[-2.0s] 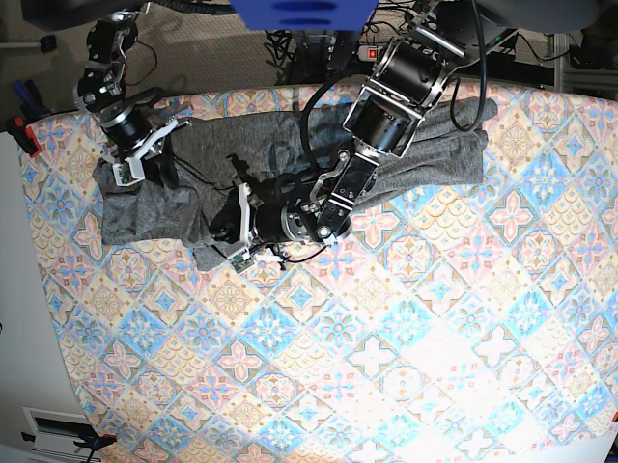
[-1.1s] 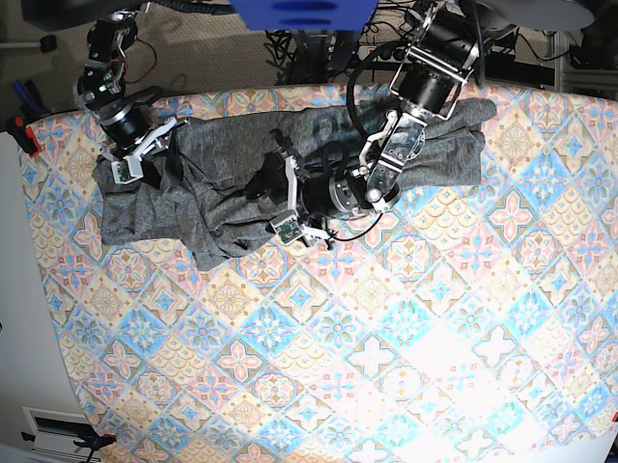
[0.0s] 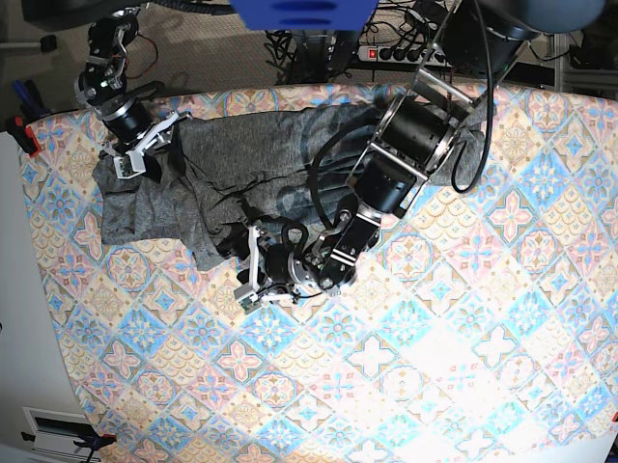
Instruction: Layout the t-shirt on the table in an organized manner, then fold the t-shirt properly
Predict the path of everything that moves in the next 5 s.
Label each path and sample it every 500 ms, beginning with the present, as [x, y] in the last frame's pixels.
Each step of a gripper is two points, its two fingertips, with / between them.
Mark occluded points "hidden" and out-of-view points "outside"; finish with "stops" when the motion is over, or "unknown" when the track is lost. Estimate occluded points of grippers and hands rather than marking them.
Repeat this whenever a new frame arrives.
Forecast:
robot's left gripper: [225, 274]/[210, 251] [221, 262]/[206, 233] [307, 242]/[285, 216] [411, 211]/[382, 193] [442, 185]/[416, 173] stops
robot's right gripper: [180, 167]/[163, 172] [175, 181]/[162, 186] [176, 180]/[163, 185] [177, 206]/[155, 214] [178, 203]/[156, 209] [207, 217]/[187, 225] [203, 220]/[183, 228] [179, 229]/[158, 236] [181, 231]/[160, 239] [183, 221]/[162, 228] [184, 215]/[164, 222]

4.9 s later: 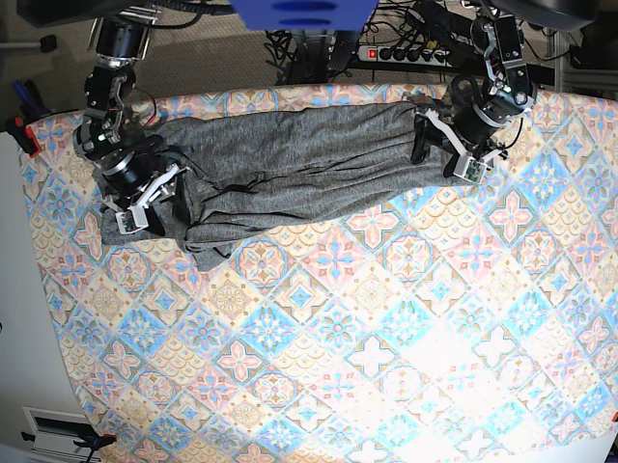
robot's left gripper: [444, 181]/[418, 169] [443, 181]/[417, 169] [443, 180]/[417, 169] [443, 181]/[417, 169] [442, 181]/[416, 169] [437, 180]/[411, 168] [418, 211]/[389, 192] [302, 198]/[278, 172] [302, 204]/[277, 179] [348, 205]/[322, 188] [297, 188]/[273, 167]
robot's right gripper: [184, 215]/[163, 222] [197, 206]/[189, 209] [180, 222]/[179, 223] [184, 221]/[183, 222] [240, 151]/[239, 152] [266, 119]/[265, 120] [270, 116]/[270, 117] [271, 124]/[271, 125] [277, 114]/[265, 133] [217, 154]/[198, 166] [183, 178]/[163, 188]

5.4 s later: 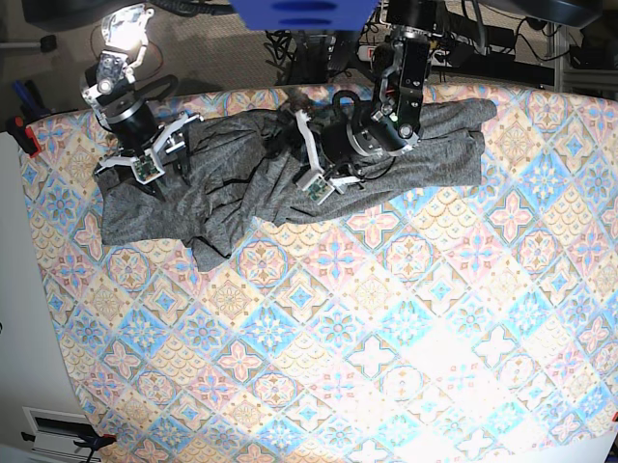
robot's left gripper: [283, 190]/[261, 168] [271, 184]/[271, 183] [277, 202]/[276, 201] [345, 186]/[344, 185] [364, 161]/[363, 161] [366, 158]/[365, 157] [365, 157]/[364, 157] [367, 160]/[366, 159] [394, 172]/[393, 171] [452, 167]/[451, 166] [451, 173]/[450, 173]
robot's right gripper: [178, 182]/[158, 191] [178, 183]/[157, 192] [178, 183]/[158, 192] [187, 150]/[169, 157] [169, 183]/[150, 188] [131, 180]/[111, 181] [147, 204]/[126, 206] [202, 178]/[184, 181] [185, 196]/[167, 197] stops

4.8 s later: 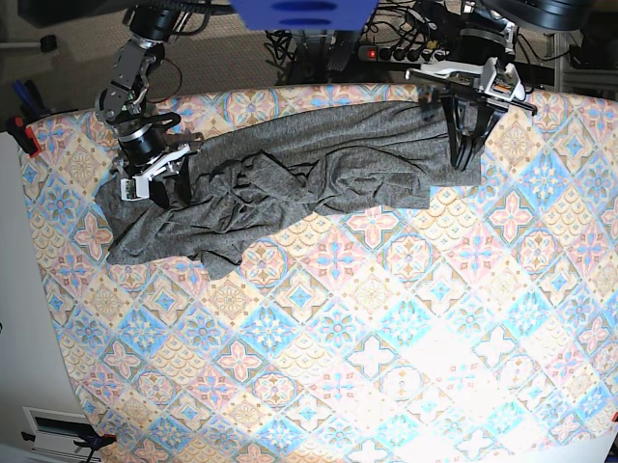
robot's left gripper: [459, 168]/[458, 167] [451, 191]/[424, 185] [450, 203]/[440, 200] [436, 210]/[410, 200] [439, 215]/[414, 208] [416, 211]/[416, 211] [435, 212]/[434, 212] [491, 144]/[490, 144] [485, 143]/[478, 143] [495, 137]/[471, 137] [481, 139]/[455, 139]
robot's right gripper: [184, 194]/[167, 196] [184, 194]/[167, 195] [181, 187]/[163, 189] [181, 187]/[163, 189] [178, 181]/[160, 183] stops

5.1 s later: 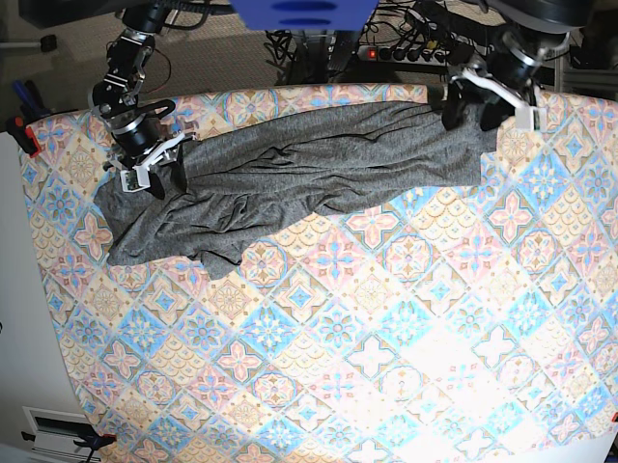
grey t-shirt: [276, 178] [276, 178] [273, 179] [267, 179] [266, 178] [272, 186] [287, 201] [290, 200] [276, 200] [255, 200] [235, 201]
robot's left gripper: [485, 138]/[453, 136] [506, 155]/[477, 158] [500, 162]/[473, 165] [432, 171]/[405, 168] [427, 162]/[422, 162] [442, 194]/[438, 194] [476, 238]/[473, 238] [469, 236]/[465, 236] [440, 244]/[436, 243] [338, 249]/[334, 248] [259, 250]/[254, 249]
robot's right gripper: [177, 178]/[159, 182] [177, 178]/[159, 182] [177, 178]/[159, 181] [177, 178]/[159, 182] [177, 178]/[159, 182] [176, 178]/[158, 182] [153, 174]/[135, 175] [146, 182]/[127, 184] [145, 190]/[125, 192] [144, 189]/[125, 191] [144, 183]/[125, 185]

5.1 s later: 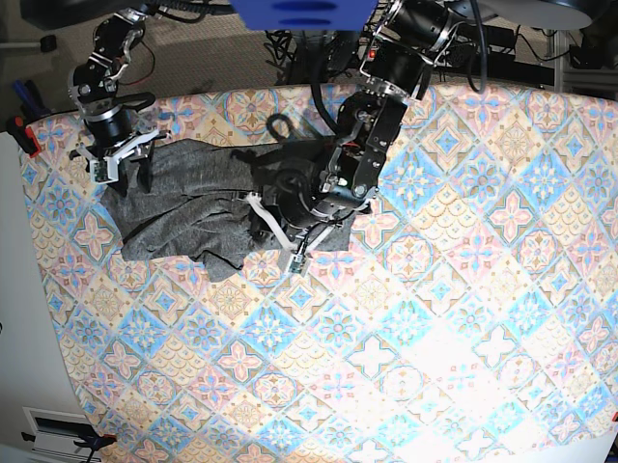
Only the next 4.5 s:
robot's left gripper: [254, 247]/[250, 246] [241, 250]/[228, 246] [312, 253]/[311, 252] [420, 210]/[420, 210] [355, 231]/[354, 231] [294, 201]/[293, 201] [350, 209]/[349, 209] [258, 190]/[257, 190] [220, 187]/[219, 187] [272, 219]/[271, 218]
robot's right gripper: [145, 182]/[125, 184] [145, 183]/[125, 185] [145, 182]/[126, 184] [145, 181]/[126, 183] [145, 182]/[126, 184] [138, 180]/[119, 181] [137, 180]/[118, 181] [136, 180]/[117, 181] [136, 179]/[117, 180] [116, 185]/[97, 185]

